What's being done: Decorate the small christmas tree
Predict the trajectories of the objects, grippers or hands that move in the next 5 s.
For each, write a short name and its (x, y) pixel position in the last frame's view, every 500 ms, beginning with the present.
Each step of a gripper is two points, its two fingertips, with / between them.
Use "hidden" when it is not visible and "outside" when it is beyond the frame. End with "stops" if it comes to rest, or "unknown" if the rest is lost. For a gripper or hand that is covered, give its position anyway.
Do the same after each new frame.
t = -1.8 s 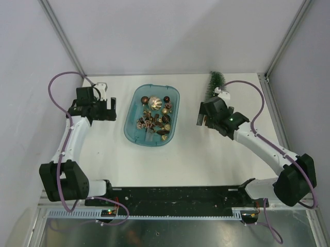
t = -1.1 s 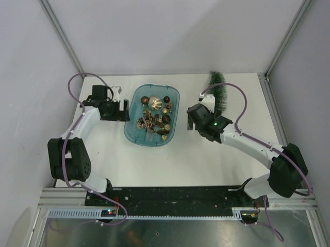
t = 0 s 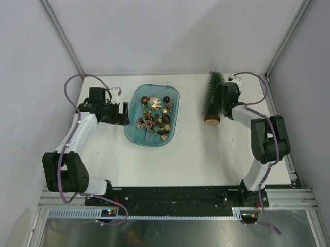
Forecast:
small green christmas tree: (214, 99) (209, 101) (188, 119) (174, 133) (172, 137) (172, 137) (171, 135) (173, 128) (182, 138) (189, 141) (193, 140)
robot's left gripper: (113, 121)/(129, 123) (114, 124)/(129, 126) (112, 124)/(128, 126) (111, 124)/(127, 126) (111, 124)/(127, 126) (110, 123)/(126, 126) (110, 123)/(126, 126) (110, 123)/(126, 126) (110, 123)/(126, 126) (112, 123)/(128, 126) (144, 129)/(156, 140)
robot's right gripper: (215, 97)/(227, 101) (215, 99)/(215, 99) (191, 118)/(191, 118) (180, 139)/(180, 138) (169, 140)/(181, 132) (157, 126)/(169, 119) (168, 126)/(168, 126) (175, 125)/(175, 125) (188, 145)/(188, 145) (194, 142)/(194, 142) (199, 144)/(199, 144)

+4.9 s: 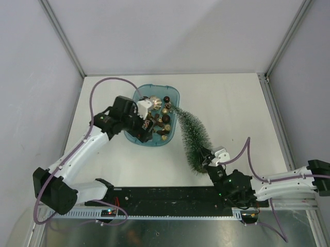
robot's left gripper: (139, 127)/(152, 137) (151, 133)/(162, 145) (152, 133)/(161, 145) (156, 136)/(156, 136) (150, 129)/(155, 137) (148, 137)/(154, 147) (152, 134)/(157, 143) (152, 132)/(152, 132) (148, 125)/(154, 136) (148, 126)/(153, 137) (153, 129)/(156, 140)
robot's right gripper: (198, 145)/(198, 145) (198, 143)/(198, 143) (195, 144)/(195, 144) (193, 153)/(196, 151) (194, 159)/(202, 154) (192, 163)/(200, 156) (189, 168)/(197, 160) (197, 159)/(206, 150) (234, 118)/(260, 114) (259, 81)/(284, 88) (260, 88)/(279, 97)

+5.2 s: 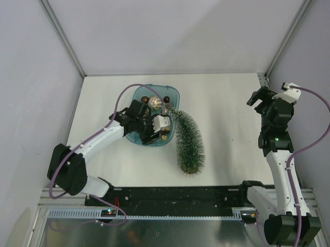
robot's left gripper: (154, 132)/(156, 143) (156, 135)/(156, 135) (151, 127)/(151, 127) (125, 92)/(125, 92) (113, 68)/(114, 69) (123, 56)/(125, 57) (127, 85)/(140, 95) (138, 96)/(149, 103) (148, 93)/(154, 97) (150, 95)/(150, 95) (139, 68)/(147, 75)
robot's right gripper: (256, 93)/(273, 101) (256, 92)/(270, 99) (257, 94)/(269, 99) (258, 95)/(269, 100) (257, 95)/(269, 99) (238, 85)/(250, 85) (238, 85)/(254, 86) (241, 88)/(258, 89) (242, 89)/(259, 90) (242, 88)/(259, 89) (240, 86)/(255, 86)

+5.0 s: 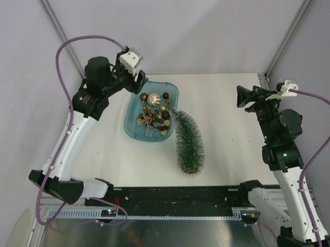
wire string lights with clear battery box: (149, 130) (149, 130) (149, 130) (149, 129) (147, 118) (149, 101) (167, 97) (169, 90) (166, 80) (176, 94) (180, 94)
robot's left gripper: (137, 68)/(149, 79) (138, 93)/(151, 102) (142, 96)/(152, 104) (149, 100)/(149, 100) (146, 87)/(146, 87) (156, 68)/(156, 68) (167, 54)/(167, 54) (173, 47)/(173, 47) (174, 48)/(174, 48) (173, 52)/(173, 52) (177, 55)/(177, 55)
robot's right gripper: (240, 86)/(255, 86) (239, 86)/(254, 86) (236, 89)/(251, 89) (237, 89)/(251, 88) (236, 89)/(250, 89) (227, 86)/(242, 84) (201, 90)/(215, 83) (183, 98)/(196, 89) (187, 96)/(200, 89) (197, 98)/(207, 92) (195, 103)/(206, 95)

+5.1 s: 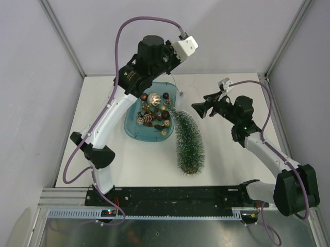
wire string lights with clear battery box: (181, 95) (186, 87) (174, 110) (161, 134) (156, 149) (166, 124) (158, 133) (154, 148) (152, 156) (154, 157) (157, 158)
robot's left gripper: (177, 55)/(177, 55) (171, 59)/(171, 59) (147, 99)/(147, 99) (147, 144)/(147, 144) (154, 141)/(154, 141) (151, 117)/(151, 117) (149, 119)/(149, 119) (150, 140)/(150, 140) (148, 142)/(156, 153) (144, 136)/(154, 151) (140, 126)/(149, 144)
robot's right gripper: (193, 104)/(204, 96) (208, 101)/(208, 101) (231, 90)/(231, 90) (229, 93)/(229, 93) (227, 96)/(227, 96) (229, 84)/(229, 84) (222, 70)/(222, 70) (214, 66)/(214, 66) (221, 75)/(221, 75) (242, 83)/(242, 83) (270, 101)/(270, 101)

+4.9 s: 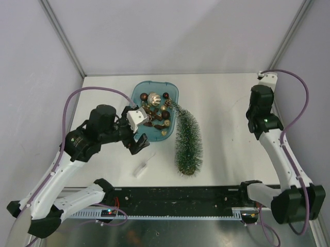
wire string lights with clear battery box: (156, 157) (162, 160) (165, 161) (167, 163) (170, 168) (194, 179) (202, 183) (202, 183) (199, 183) (186, 180) (170, 172)
robot's left gripper: (140, 125)/(150, 143) (149, 123)/(156, 144) (164, 116)/(170, 139) (186, 119)/(189, 147) (203, 146)/(199, 174) (201, 164)/(194, 189) (192, 173)/(185, 197) (195, 171)/(191, 196) (189, 180)/(189, 180) (160, 178)/(160, 178) (142, 173)/(142, 173)
robot's right gripper: (265, 99)/(265, 99) (287, 119)/(287, 119) (284, 133)/(284, 133) (252, 147)/(252, 147) (236, 164)/(236, 164) (229, 181)/(229, 181) (227, 182)/(227, 182) (227, 181)/(227, 181) (226, 180)/(226, 180) (223, 177)/(223, 177) (225, 173)/(225, 173)

